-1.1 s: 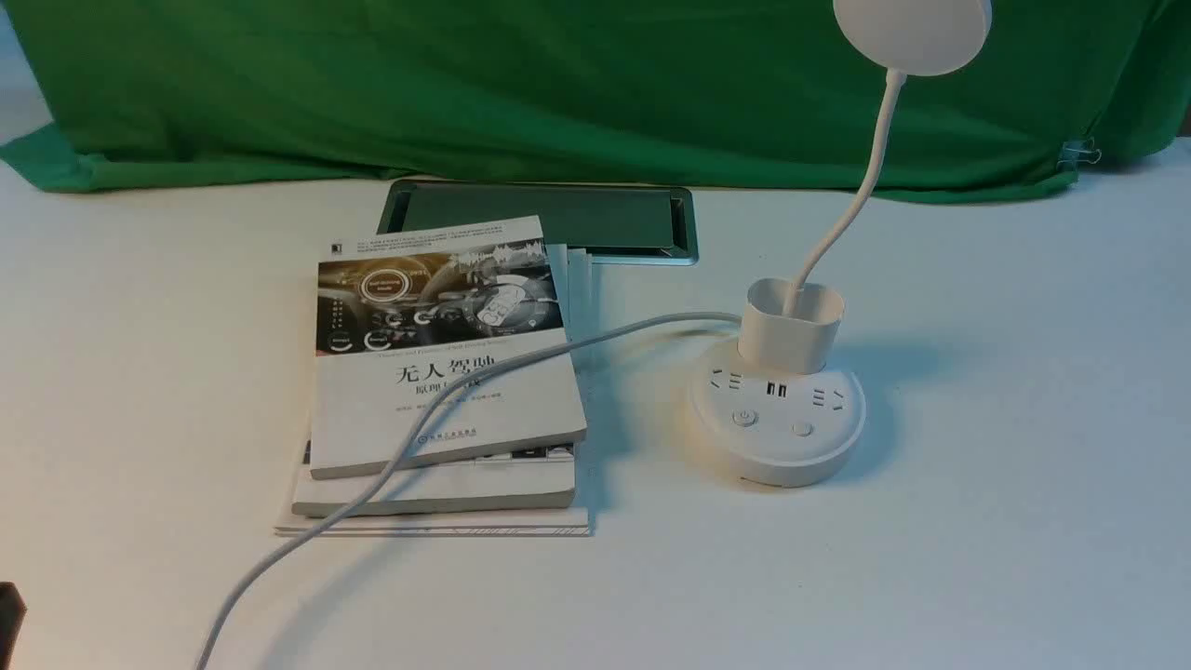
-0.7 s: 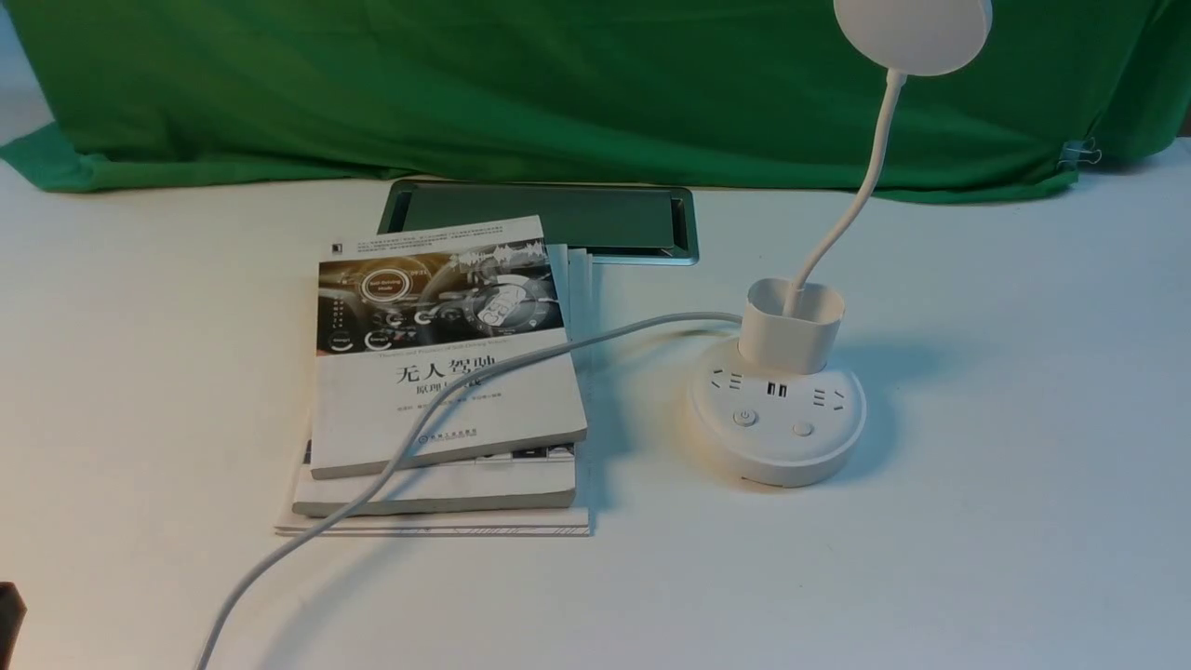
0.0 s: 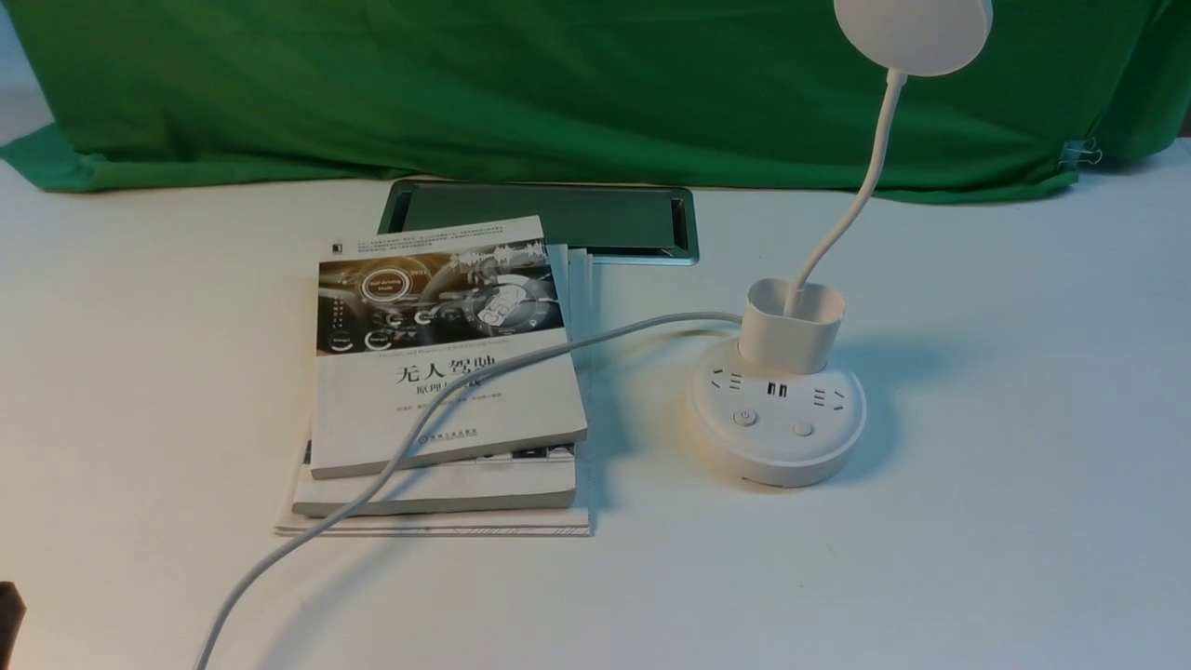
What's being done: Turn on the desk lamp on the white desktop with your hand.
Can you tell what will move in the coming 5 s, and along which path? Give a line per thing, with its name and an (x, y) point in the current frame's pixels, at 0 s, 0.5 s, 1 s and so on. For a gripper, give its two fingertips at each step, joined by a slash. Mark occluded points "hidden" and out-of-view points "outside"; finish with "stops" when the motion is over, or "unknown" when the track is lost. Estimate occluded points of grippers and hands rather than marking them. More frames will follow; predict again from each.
robot's right gripper: outside outside outside outside (992, 404)/(995, 402) (804, 408)/(807, 406) (807, 412)/(809, 410) (809, 420)/(812, 418) (799, 430)/(802, 427) (899, 362)/(904, 359) (1165, 396)/(1179, 389)

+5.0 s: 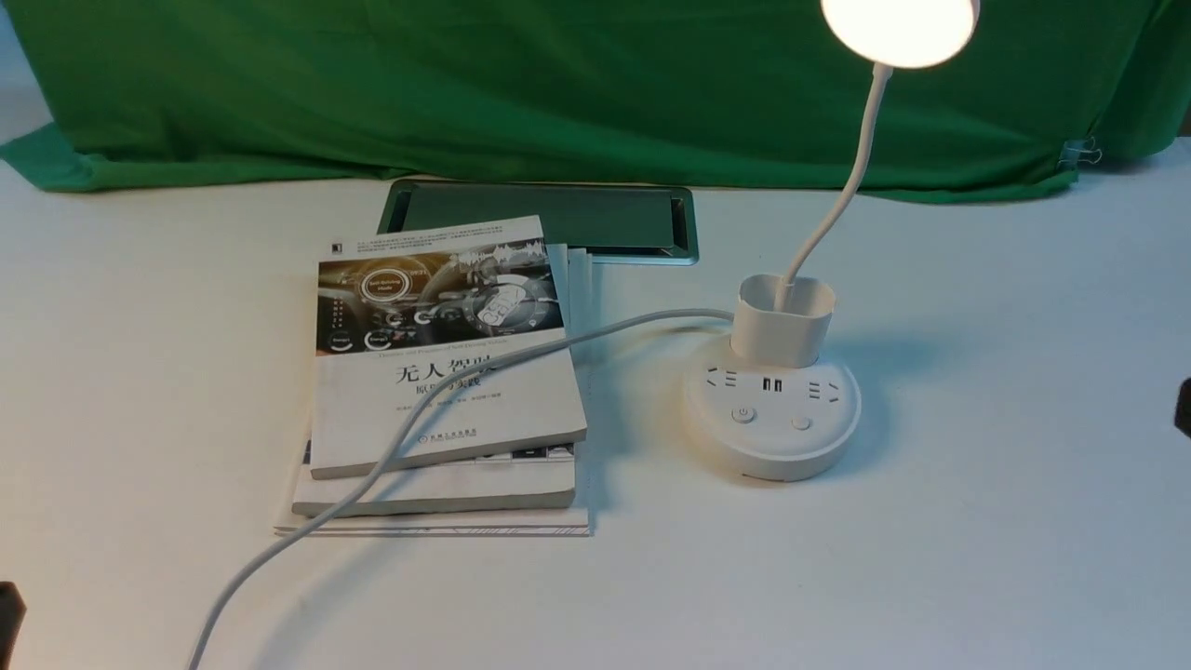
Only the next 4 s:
robot's right gripper: (1181, 399)/outside outside outside outside stops

